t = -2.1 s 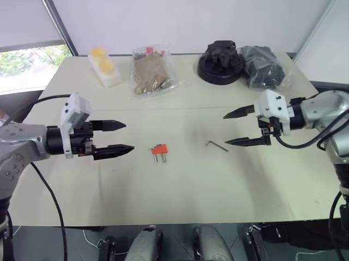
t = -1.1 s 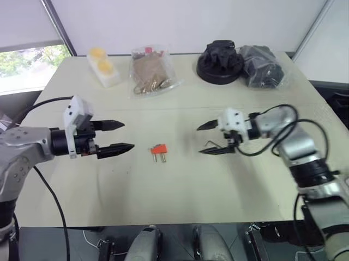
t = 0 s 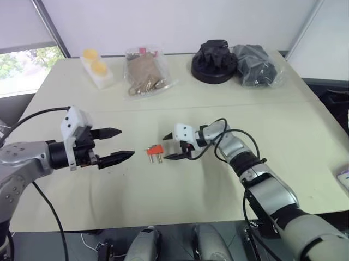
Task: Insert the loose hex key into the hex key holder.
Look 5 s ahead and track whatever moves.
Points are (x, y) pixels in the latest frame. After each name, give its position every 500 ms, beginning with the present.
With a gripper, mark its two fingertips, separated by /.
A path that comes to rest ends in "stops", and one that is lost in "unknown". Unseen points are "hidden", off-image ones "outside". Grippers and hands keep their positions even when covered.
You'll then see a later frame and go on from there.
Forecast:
orange hex key holder: (155, 152) (153, 153) (153, 151) (160, 136) (160, 128) (159, 121) (159, 119) (159, 119) (159, 121) (157, 122) (155, 116)
left gripper: (122, 132)/(135, 152) (122, 134)/(135, 154) (122, 131)/(136, 151) (126, 120)/(140, 138) (140, 115)/(152, 131) (155, 109)/(165, 124) (160, 109)/(169, 121) (159, 115)/(166, 121) (160, 118)/(167, 123) (159, 119)/(165, 123) (158, 112)/(163, 116)
right gripper: (162, 139)/(162, 158) (157, 142)/(157, 158) (156, 144)/(157, 153) (164, 129)/(164, 137) (165, 121)/(165, 131) (165, 113)/(166, 124) (166, 110)/(166, 122) (165, 110)/(166, 122) (166, 112)/(166, 126) (179, 106)/(177, 133) (207, 126)/(199, 146)

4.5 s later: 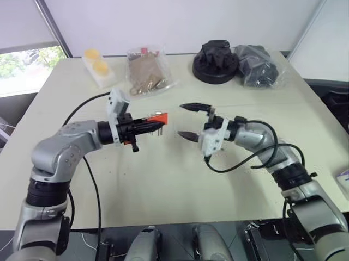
orange hex key holder: (157, 122) (155, 116) (156, 115) (156, 115) (156, 113) (158, 103) (159, 93) stops
L-shaped metal hex key: (213, 145) (216, 146) (216, 146) (216, 146) hidden (189, 74) (175, 59) (166, 59) (165, 64) stops
left gripper: (159, 119)/(165, 123) (158, 112)/(163, 116) (158, 112)/(163, 116) (158, 111)/(164, 116) (158, 110)/(164, 114) (160, 100)/(166, 104) (162, 90)/(167, 94) stops
right gripper: (179, 106)/(177, 133) (207, 126)/(199, 146) (211, 129)/(203, 148) (213, 132)/(206, 146) (209, 121)/(206, 125) (188, 59)/(184, 61) (177, 43)/(172, 45) (168, 41)/(163, 43) (165, 47)/(161, 49) stops

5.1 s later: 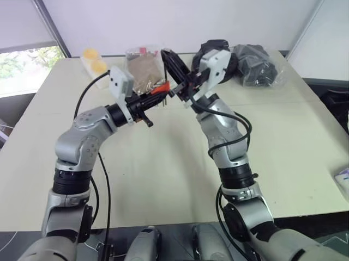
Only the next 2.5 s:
orange hex key holder: (160, 91) (161, 91) (163, 91) (175, 102) (194, 132) (201, 154)
L-shaped metal hex key: (165, 66) (166, 68) (169, 78) (181, 101) (200, 131) (206, 152)
left gripper: (162, 89)/(168, 92) (163, 88)/(168, 92) (164, 88)/(170, 91) (175, 98)/(181, 102) (193, 126)/(198, 130) (197, 145)/(203, 148)
right gripper: (166, 49)/(161, 51) (167, 51)/(162, 52) (174, 71)/(166, 77) (200, 116)/(190, 128) (229, 135)/(220, 148) (232, 127)/(223, 140)

